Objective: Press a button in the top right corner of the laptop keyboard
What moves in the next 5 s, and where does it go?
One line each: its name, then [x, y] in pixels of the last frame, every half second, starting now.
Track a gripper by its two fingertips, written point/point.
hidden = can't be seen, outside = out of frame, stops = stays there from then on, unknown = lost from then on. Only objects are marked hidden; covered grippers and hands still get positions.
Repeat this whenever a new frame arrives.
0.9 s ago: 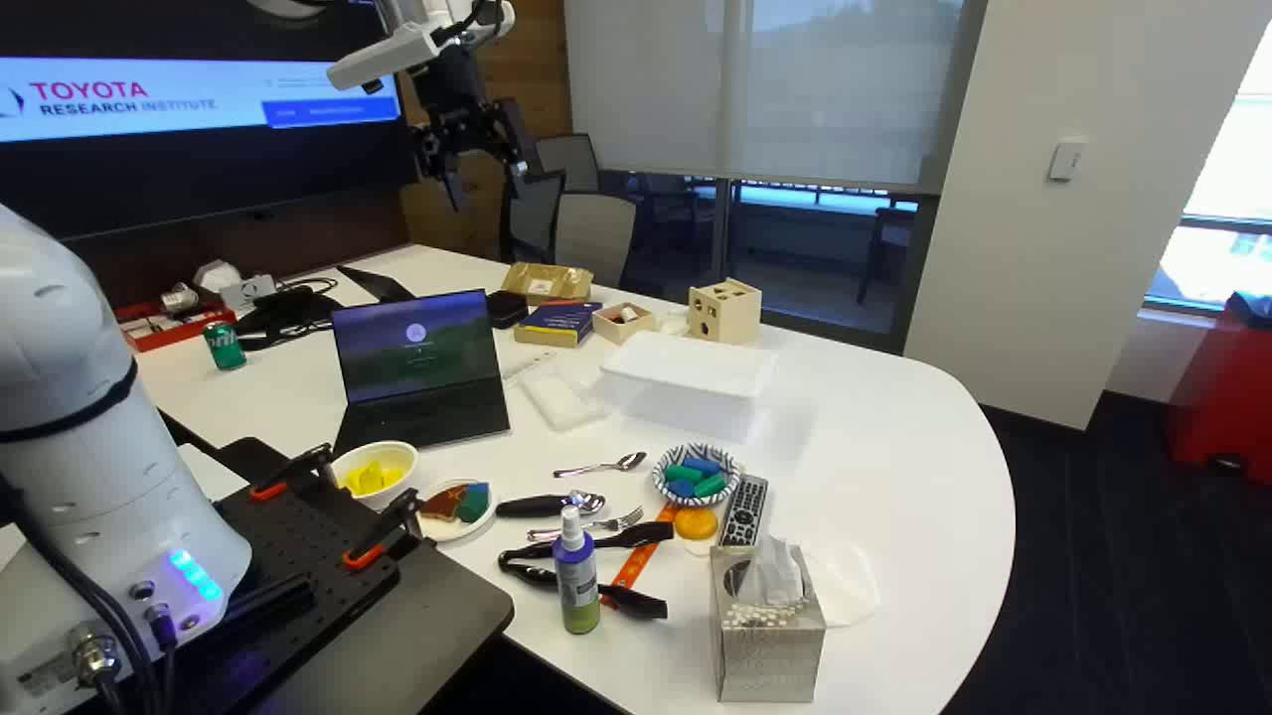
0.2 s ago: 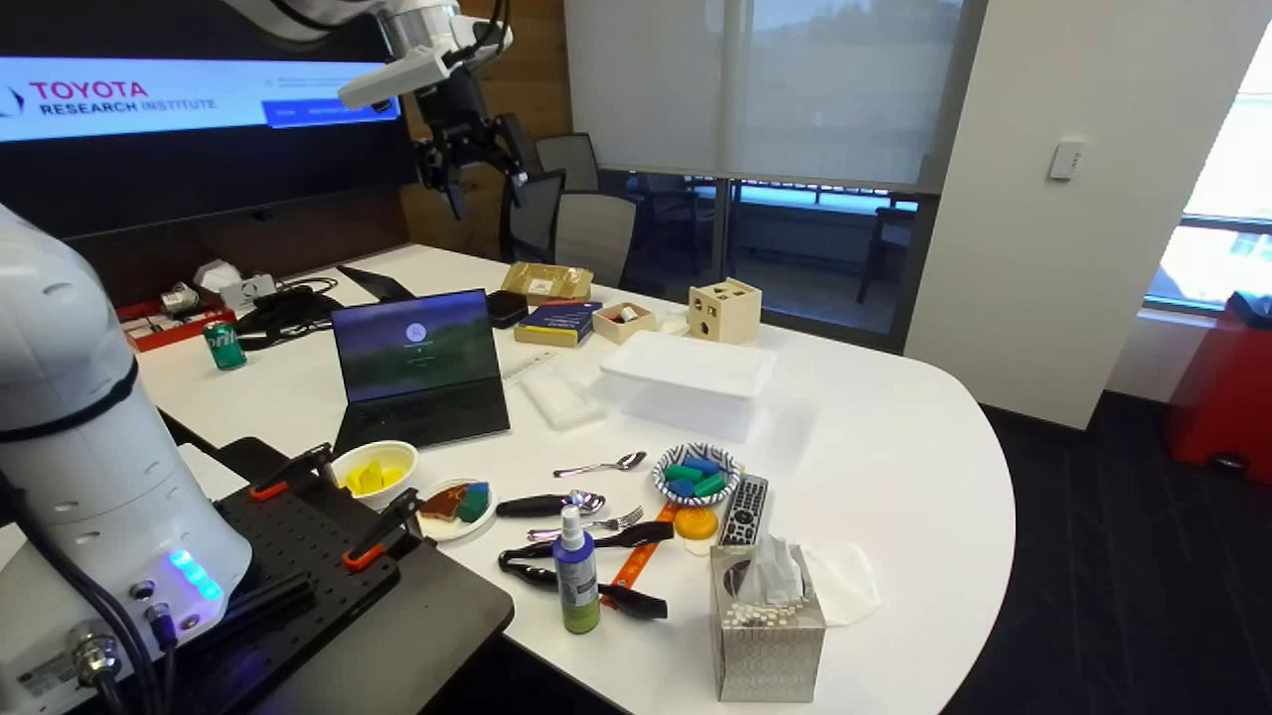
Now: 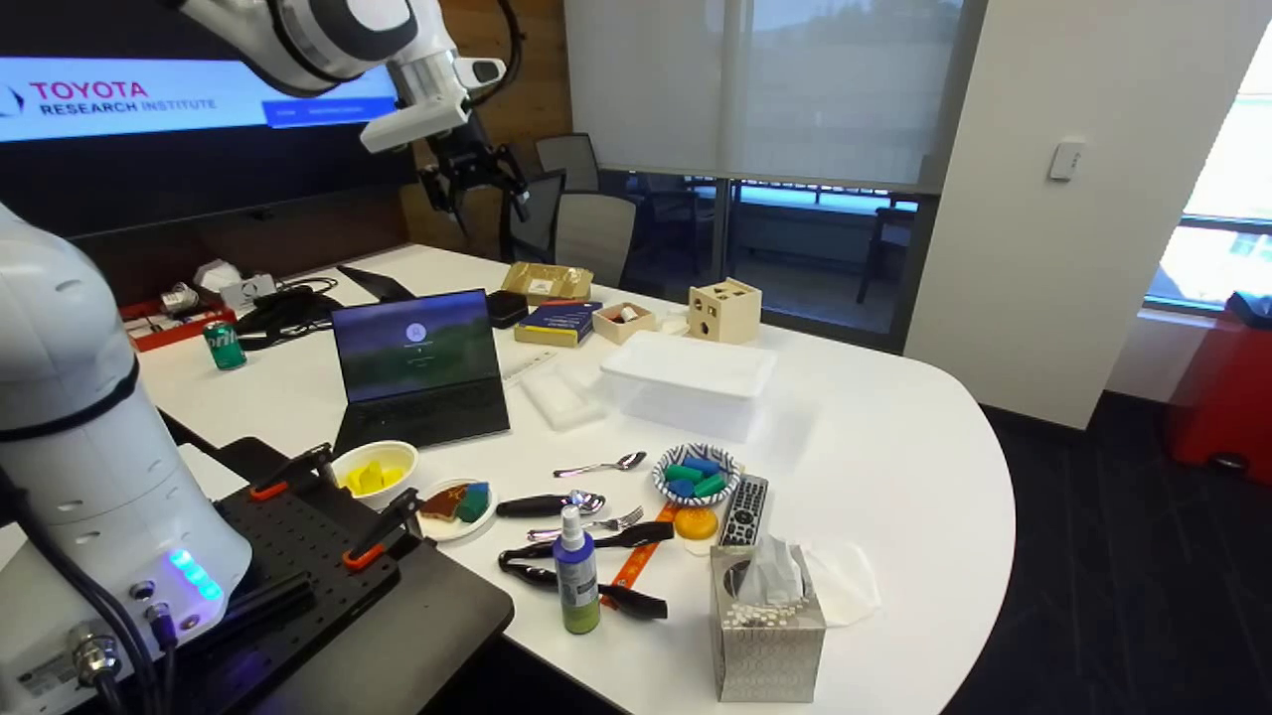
gripper: [525, 220]/[474, 233] [506, 284]/[461, 294] [495, 330]/[456, 334] [487, 351]/[473, 351] [473, 365]/[473, 365] [478, 372]/[478, 372] [481, 378]/[481, 378] stops

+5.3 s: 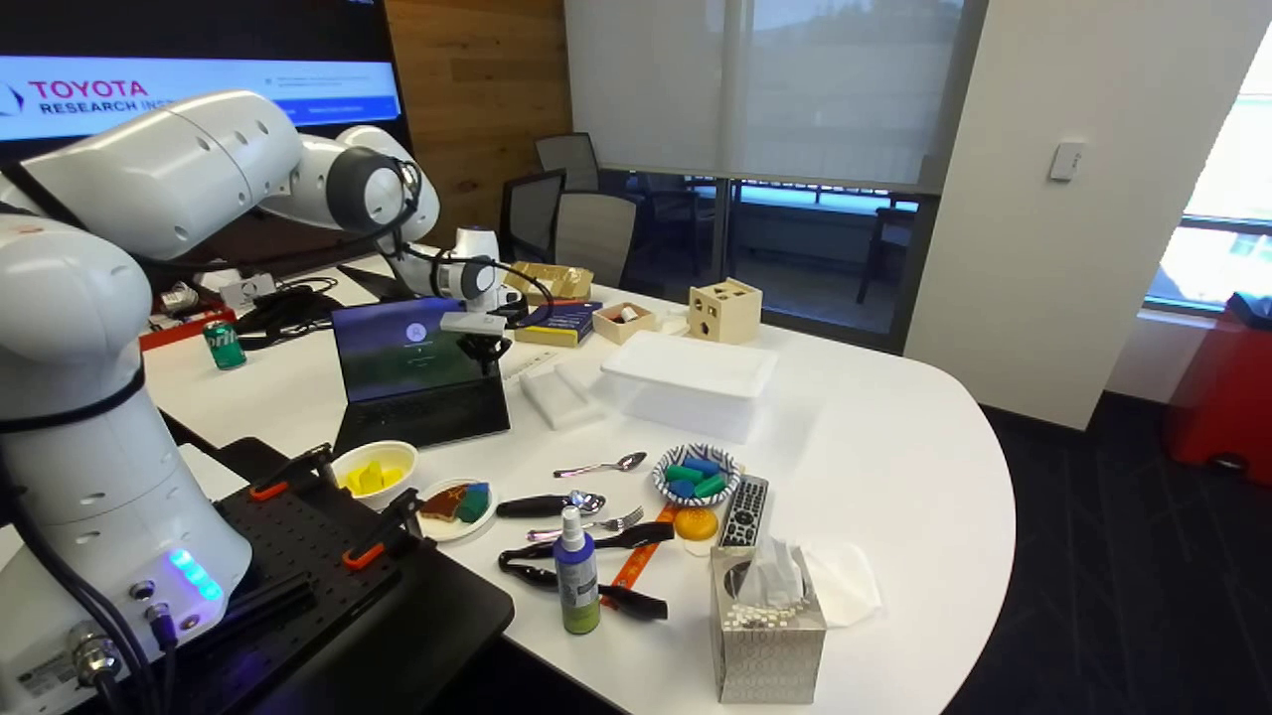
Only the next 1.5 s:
gripper: [488, 372]/[487, 372] [491, 363]/[487, 363] [504, 344]/[477, 343] [518, 320]/[477, 321]

